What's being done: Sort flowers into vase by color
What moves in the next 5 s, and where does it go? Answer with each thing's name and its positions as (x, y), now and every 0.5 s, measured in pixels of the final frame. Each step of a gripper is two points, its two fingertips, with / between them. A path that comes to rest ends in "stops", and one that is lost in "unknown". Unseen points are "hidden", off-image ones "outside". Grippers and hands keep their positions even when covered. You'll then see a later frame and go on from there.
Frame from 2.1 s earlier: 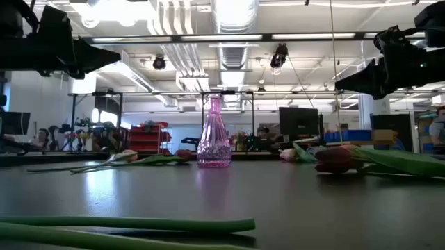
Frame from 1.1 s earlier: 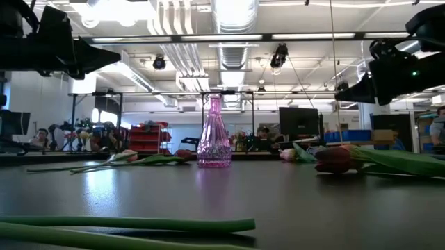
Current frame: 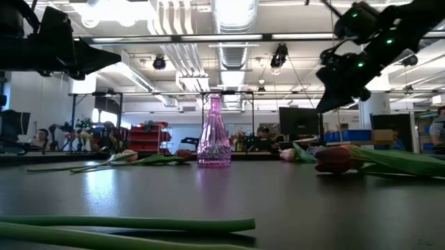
light pink tulip: (311, 156) (311, 156) (311, 156) (309, 153) (292, 130) (269, 88) (242, 57) (215, 26) (216, 40) (218, 53) (218, 72)
right gripper: (318, 112)/(316, 109) (305, 141)/(295, 138) (306, 160)/(297, 157) (300, 157)/(297, 155) (283, 127)/(281, 125) (258, 71)/(256, 69) (236, 36)/(235, 34) (214, 0)/(213, 0) (213, 15)/(213, 14) (212, 30)/(213, 28) (210, 48)/(211, 46)

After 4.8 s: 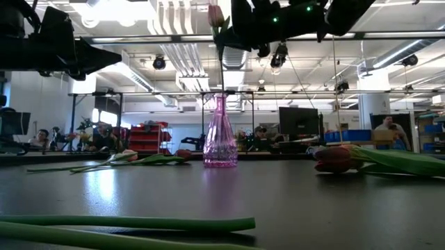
light pink tulip: (220, 66) (213, 81) (213, 86) (214, 88) stops
dark red tulip: (127, 162) (127, 162) (127, 162) (127, 162) (127, 162) (127, 162) (127, 162) (127, 162) (129, 161) (156, 123) (182, 88)
left gripper: (122, 57)/(120, 57) (122, 59)/(120, 59) (123, 60)/(121, 60) (126, 69)/(123, 68) (129, 78)/(126, 77) (137, 107)/(132, 105) (146, 134)/(139, 132) (152, 157)/(145, 154) (152, 165)/(149, 163) (170, 123)/(167, 121) (189, 83)/(186, 81)
right gripper: (214, 40)/(216, 38) (204, 60)/(205, 58) (208, 61)/(210, 56) (239, 64)/(242, 57) (270, 66)/(275, 58) (289, 73)/(292, 71) (295, 78)/(297, 76) (299, 81)/(300, 78) stops

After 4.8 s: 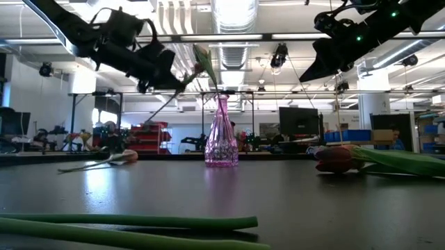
dark red tulip: (177, 92) (190, 80) (202, 69) (213, 61) (217, 74) (217, 81) (217, 87) (216, 89) (209, 93) (202, 97) (203, 101)
left gripper: (184, 87)/(182, 86) (195, 75)/(193, 74) (206, 63)/(203, 62) (215, 55)/(212, 55) (219, 68)/(216, 68) (219, 76)/(217, 76) (219, 82)/(217, 82) (219, 85)/(215, 85) (218, 91)/(210, 90) (212, 93)/(202, 92) (202, 98)/(192, 97)

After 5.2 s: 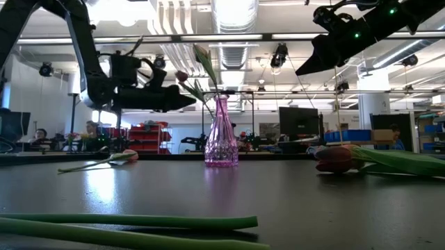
coral pink tulip: (375, 159) (375, 159) (375, 159) (375, 159) (375, 159) (375, 159) (375, 159) (363, 134) (315, 79) (245, 22) (223, 19)
red tulip with broad leaves: (384, 162) (384, 162) (384, 162) (384, 162) (384, 162) (384, 162) (384, 163) (379, 163) (373, 163) stops
left gripper: (197, 101)/(188, 99) (181, 95)/(174, 94) (165, 90)/(160, 90) (163, 102)/(159, 101) (161, 109)/(158, 109) stops
right gripper: (296, 74)/(297, 72) (297, 77)/(299, 75) (299, 81)/(300, 78) (344, 107)/(342, 105) (377, 134)/(371, 131) (379, 156)/(369, 152) (376, 164)/(370, 161) (340, 128)/(337, 126) (305, 92)/(302, 89) outside outside

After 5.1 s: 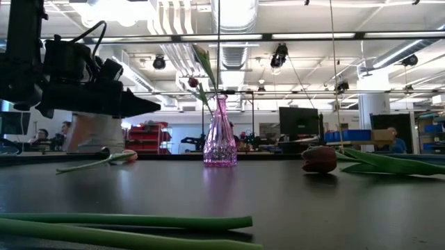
coral pink tulip: (219, 19) (221, 29) (223, 44) (224, 59) (219, 75) (216, 85) stops
left gripper: (161, 107)/(159, 106) (161, 107)/(159, 106) (161, 107)/(159, 106) (161, 107)/(159, 106) (161, 108)/(158, 107) (161, 109)/(158, 108) (161, 110)/(158, 109) (152, 112)/(149, 111) (138, 114)/(133, 113) (124, 117)/(118, 115) outside
right gripper: outside outside outside outside (215, 41)/(217, 38) (205, 41)/(212, 40) (236, 45)/(241, 42) (261, 52)/(264, 49) (278, 59)/(281, 56) (296, 66)/(298, 64) (295, 65)/(297, 62)

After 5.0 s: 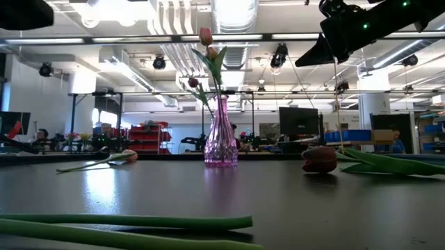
red tulip with dark green stem: (124, 220) (124, 220) (123, 220) (122, 219) (97, 124) hidden hidden hidden (232, 68) (232, 66) (231, 65)
light green flower stem: (114, 239) (114, 239) (115, 237) (117, 236) (113, 192) stops
right gripper: (295, 65)/(297, 62) (295, 65)/(297, 62) (295, 65)/(297, 62) (295, 65)/(297, 62) (295, 65)/(297, 62) (295, 64)/(297, 62) (281, 62)/(284, 66) (267, 59)/(270, 71) (254, 57)/(257, 75) (250, 56)/(252, 69) (246, 56)/(247, 62)

